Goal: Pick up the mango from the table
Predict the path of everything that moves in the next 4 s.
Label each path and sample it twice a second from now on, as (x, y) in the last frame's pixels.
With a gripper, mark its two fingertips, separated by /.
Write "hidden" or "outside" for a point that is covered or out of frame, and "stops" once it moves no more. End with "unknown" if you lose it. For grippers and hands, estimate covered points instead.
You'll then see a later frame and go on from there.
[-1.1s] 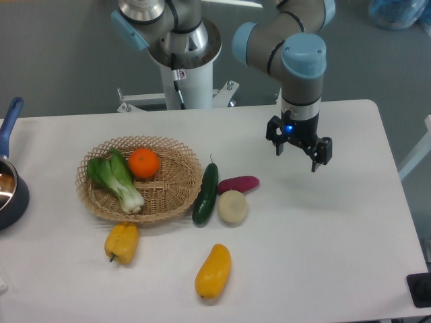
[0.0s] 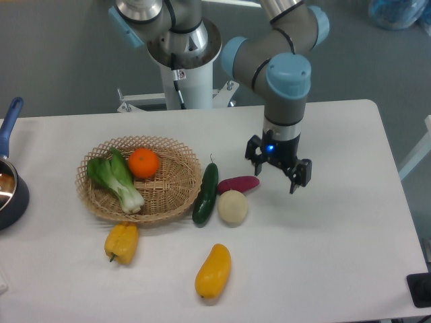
yellow mango: (213, 272) (213, 272) (213, 272) (213, 272) (213, 272) (213, 272) (213, 271) (212, 268) (233, 244)
gripper: (292, 189)/(260, 173) (270, 227)/(231, 216) (244, 248)/(207, 237) (237, 249)/(201, 240) (235, 253)/(200, 244) (236, 259)/(201, 249) (231, 265)/(213, 260) (224, 263)/(219, 261) (240, 241)/(233, 239)

